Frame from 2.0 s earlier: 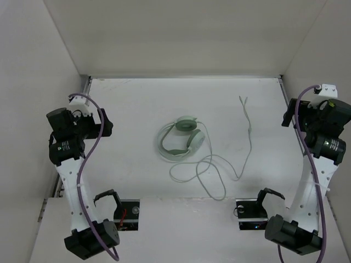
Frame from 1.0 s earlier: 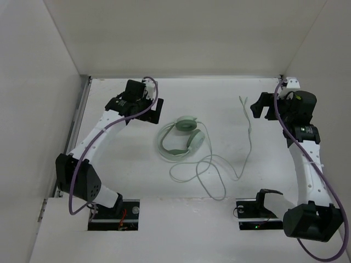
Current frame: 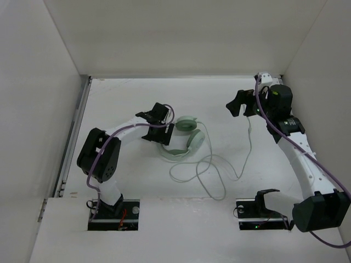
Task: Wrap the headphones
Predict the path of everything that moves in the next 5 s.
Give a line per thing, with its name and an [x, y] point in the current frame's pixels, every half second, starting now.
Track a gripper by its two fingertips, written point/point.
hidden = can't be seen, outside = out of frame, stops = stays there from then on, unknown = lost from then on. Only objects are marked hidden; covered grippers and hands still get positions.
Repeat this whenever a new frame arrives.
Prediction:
mint green wired headphones: [180, 138] [182, 139] [190, 140] [180, 119] [175, 84] [171, 71] [163, 50] [151, 39] [161, 44] [166, 68] [173, 87]
robot's left gripper: [152, 140]/[166, 144] [158, 144]/[162, 145] [167, 139]/[169, 139] [153, 112]/[155, 112] [148, 75]/[149, 76] [142, 67]/[144, 67] [134, 46]/[136, 46] [126, 48]/[127, 48] [137, 56]/[138, 55] [136, 73]/[137, 73] [140, 84]/[142, 84]
robot's right gripper: [227, 105]/[243, 101] [231, 101]/[247, 99] [232, 100]/[248, 99] [219, 104]/[235, 97] [197, 105]/[211, 92] [194, 92]/[210, 78] [181, 107]/[188, 98] [182, 114]/[182, 114] [188, 111]/[188, 111] [199, 105]/[199, 105] [247, 66]/[247, 66]

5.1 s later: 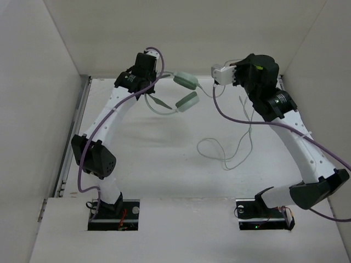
mint green wired headphones: [174, 92] [185, 103] [195, 111] [207, 126] [214, 129] [220, 125] [221, 115] [219, 97] [222, 82] [221, 66] [216, 50]
robot's left gripper: [146, 87]/[147, 87] [159, 96]/[160, 97] [171, 101]/[172, 102] [187, 109]/[188, 110] [197, 111]/[197, 112] [199, 107]/[200, 108] [200, 99]/[201, 99] [193, 76]/[194, 76] [198, 68]/[199, 69] [196, 56]/[197, 56] [185, 44]/[186, 44]
robot's right gripper: [251, 55]/[251, 55] [247, 27]/[247, 27] [223, 63]/[223, 63] [237, 61]/[237, 61] [229, 70]/[229, 70] [224, 80]/[224, 80] [230, 84]/[230, 84] [222, 90]/[222, 90] [217, 99]/[219, 96] [215, 104]/[217, 100] [212, 113]/[214, 109]

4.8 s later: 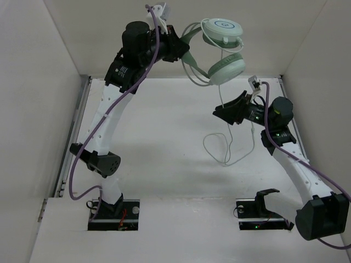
mint green wired headphones: [216, 51] [216, 47] [216, 47] [205, 53] [205, 67] [206, 92] [208, 96] [210, 99] [208, 111] [213, 113] [211, 109]
robot's left gripper: [187, 45]/[189, 46] [182, 42]/[184, 42] [183, 42]/[184, 42] [171, 46]/[172, 46] [170, 59]/[172, 59] [179, 82]/[180, 82] [183, 87]/[184, 88] [184, 90]/[185, 91] [183, 94]/[184, 95] [190, 96]/[191, 97] [186, 95]/[187, 96]
robot's right gripper: [213, 111]/[215, 107] [209, 116]/[210, 112] [202, 123]/[203, 122] [200, 123]/[200, 122] [203, 115]/[203, 115] [226, 96]/[226, 96] [231, 87]/[231, 87] [232, 88]/[232, 87] [236, 83]/[238, 80] [237, 82]/[238, 80] [251, 82]/[257, 77]

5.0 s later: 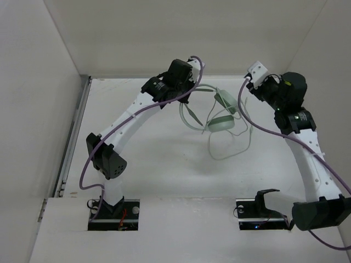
mint green wired headphones: [211, 109] [207, 99] [207, 95] [208, 95] [212, 94] [206, 88] [212, 111] [215, 109] [219, 106] [227, 83] [236, 70]
robot's left gripper: [186, 95]/[187, 96] [177, 86]/[179, 87] [181, 81]/[183, 82] [180, 82]/[181, 83] [186, 81]/[187, 82] [180, 79]/[181, 79] [188, 99]/[189, 99] [195, 105]/[196, 106] [195, 94]/[196, 95] [196, 60]/[197, 61] [212, 56]/[214, 56]
robot's right gripper: [251, 82]/[257, 77] [239, 117]/[246, 109] [231, 120]/[237, 111] [235, 111]/[242, 101] [232, 104]/[236, 100] [238, 93]/[238, 93] [256, 65]/[256, 65] [254, 56]/[254, 56] [256, 71]/[256, 71] [220, 92]/[220, 92] [209, 93]/[210, 92]

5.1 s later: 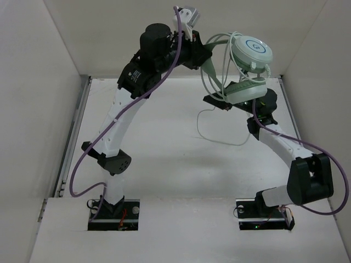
mint green wired headphones: [238, 69] [216, 44] [191, 29] [177, 31] [177, 56] [191, 75] [206, 93] [219, 105] [230, 88] [237, 68] [229, 52]
robot's left gripper: [209, 51]/[211, 51] [183, 32]/[185, 32] [151, 24]/[152, 24] [138, 24]/[140, 24] [147, 48]/[148, 48] [165, 66]/[167, 66] [179, 79]/[181, 80] [194, 84]/[196, 85] [200, 68]/[201, 69] [205, 47]/[207, 47] [190, 34]/[192, 35]
robot's right gripper: [204, 98]/[204, 97] [188, 119]/[188, 118] [183, 136]/[183, 135] [189, 140]/[189, 139] [201, 116]/[201, 116] [216, 99]/[216, 99] [236, 64]/[236, 64] [246, 64]/[246, 64] [241, 71]/[241, 71] [201, 103]/[202, 103] [197, 116]/[198, 115]

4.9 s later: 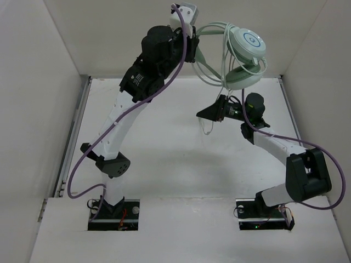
mint green wired headphones: [232, 56] [218, 39] [206, 29] [198, 38] [204, 64] [208, 80] [211, 97] [216, 106] [224, 104] [226, 100] [221, 92]
robot's left gripper: [195, 38]/[197, 38] [177, 23]/[179, 23] [163, 19]/[165, 19] [157, 26]/[159, 26] [169, 49]/[171, 50] [177, 76]/[179, 77] [183, 82]/[184, 83] [192, 86]/[193, 88] [199, 83]/[201, 84] [200, 75]/[201, 76] [193, 70]/[194, 71]
robot's right gripper: [197, 113]/[197, 113] [198, 124]/[198, 123] [193, 136]/[193, 134] [192, 134]/[192, 133] [200, 110]/[200, 110] [219, 110]/[219, 110] [235, 80]/[235, 80] [234, 74]/[235, 74] [236, 75]/[238, 72] [223, 79]/[224, 78] [216, 86]/[217, 86]

